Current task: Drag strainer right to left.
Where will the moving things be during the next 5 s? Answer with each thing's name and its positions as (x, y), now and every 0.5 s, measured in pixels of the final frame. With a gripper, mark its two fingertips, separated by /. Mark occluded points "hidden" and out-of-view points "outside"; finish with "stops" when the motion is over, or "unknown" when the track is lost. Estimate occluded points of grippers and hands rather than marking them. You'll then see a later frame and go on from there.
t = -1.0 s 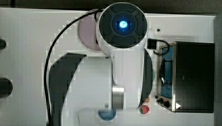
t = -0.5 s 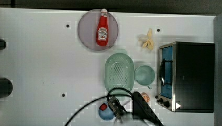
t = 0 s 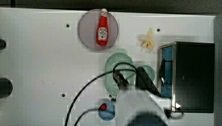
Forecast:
green oval strainer: (119, 73) (119, 73) (119, 73) (118, 73) (112, 74) (102, 76) (92, 77) (83, 76) (73, 75) (63, 74) (53, 74)
gripper: (132, 97)/(120, 77) (124, 92)/(118, 76) (116, 83)/(113, 68) (112, 82)/(109, 68) (107, 79)/(107, 65) (94, 80)/(93, 65) (81, 84)/(81, 70) (72, 83)/(71, 69) (64, 83)/(65, 69) (50, 80)/(51, 66) (43, 80)/(44, 66)

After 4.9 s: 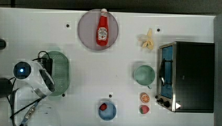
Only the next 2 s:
green oval strainer: (54, 73) (49, 75) stops
gripper: (44, 78)/(45, 64) (43, 84)/(43, 71) (48, 88)/(44, 73) (68, 73)/(60, 51) (136, 78)/(129, 54)

